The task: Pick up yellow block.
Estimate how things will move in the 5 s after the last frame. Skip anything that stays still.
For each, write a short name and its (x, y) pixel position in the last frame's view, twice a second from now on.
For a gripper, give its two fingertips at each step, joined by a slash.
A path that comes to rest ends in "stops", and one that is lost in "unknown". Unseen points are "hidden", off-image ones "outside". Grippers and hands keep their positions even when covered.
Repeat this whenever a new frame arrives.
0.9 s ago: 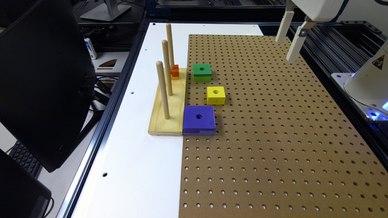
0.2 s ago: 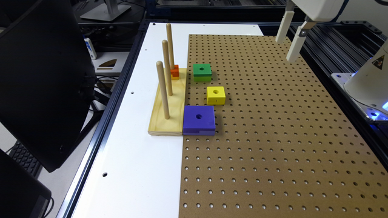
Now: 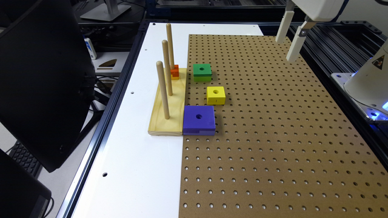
white robot gripper: (290, 60)/(279, 41) (288, 58)/(277, 39) (282, 57)/(271, 38) (270, 58)/(260, 39) (258, 58)/(250, 39) (246, 62)/(239, 43) (235, 67)/(229, 47) (233, 68)/(227, 49) (229, 78)/(224, 58) (225, 91)/(221, 71) (223, 99)/(219, 79)

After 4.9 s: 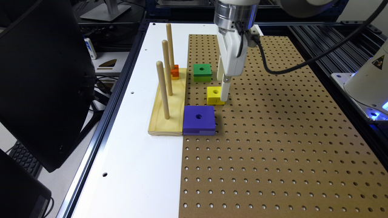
yellow block: (216, 96) (216, 96) (216, 96) (216, 96) (216, 95) (216, 95) (216, 87) (218, 76) (222, 62) (226, 47) (229, 36)
white robot gripper: (224, 99)/(219, 79) (221, 99)/(217, 79) (217, 104)/(214, 84) (215, 108)/(212, 88) (214, 108)/(212, 90) (214, 104)/(212, 92) (215, 98)/(213, 85) (216, 87)/(214, 75) (220, 73)/(217, 60) (224, 59)/(221, 46) (227, 48)/(223, 35)

